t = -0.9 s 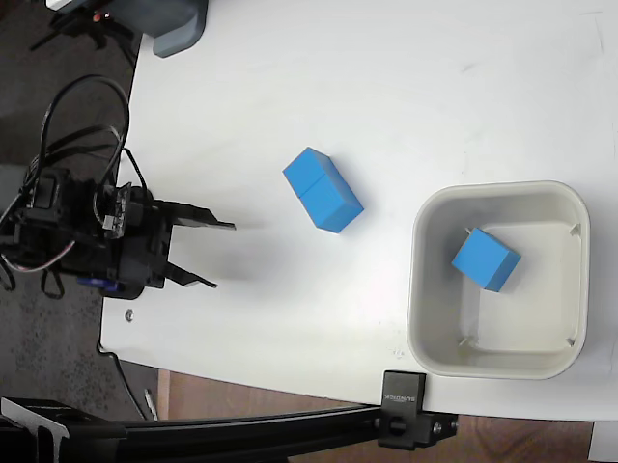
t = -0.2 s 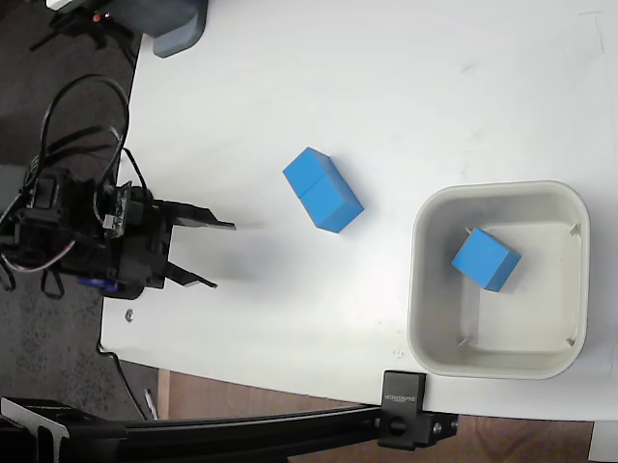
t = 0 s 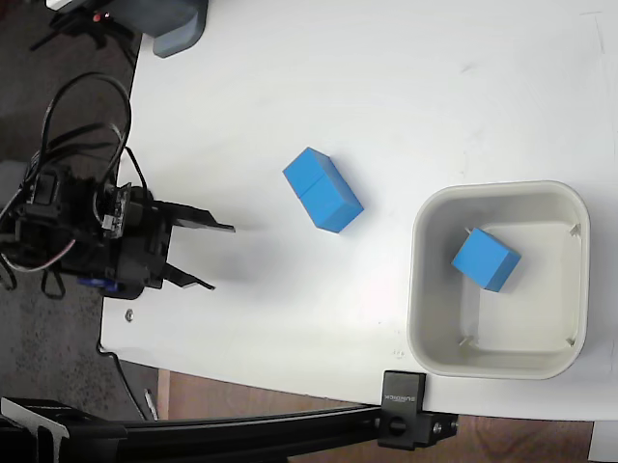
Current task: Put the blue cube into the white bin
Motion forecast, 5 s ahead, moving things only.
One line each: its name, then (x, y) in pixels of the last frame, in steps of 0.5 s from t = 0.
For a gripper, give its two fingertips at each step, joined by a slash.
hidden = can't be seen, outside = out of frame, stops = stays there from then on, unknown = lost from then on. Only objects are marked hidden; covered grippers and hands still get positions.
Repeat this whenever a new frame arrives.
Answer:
blue cube: (314, 177) (314, 177) (314, 177) (314, 177) (314, 177) (314, 177) (309, 179) (318, 172) (327, 165) stops
black robot gripper: (234, 229)/(214, 288) (229, 218)/(199, 278) (257, 184)/(223, 238) (285, 150)/(246, 197) (307, 139)/(265, 183) (319, 133)/(277, 177) (320, 142)/(276, 186) (324, 133)/(280, 177) (329, 122)/(285, 168) (340, 132)/(295, 176) (345, 153)/(307, 187)

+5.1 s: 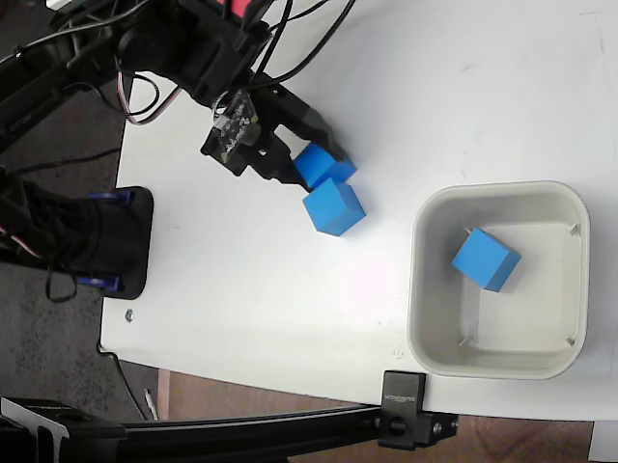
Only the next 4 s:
blue cube: (323, 167) (285, 123) (357, 258) (427, 276) (530, 329) (525, 324) stops
black robot gripper: (346, 159)/(311, 190) (306, 106)/(270, 146) (380, 233)/(348, 291) (438, 246)/(426, 310) (399, 214)/(381, 298) (237, 202)/(223, 270) (237, 208)/(221, 273) (236, 215)/(219, 277) (236, 220)/(217, 280)

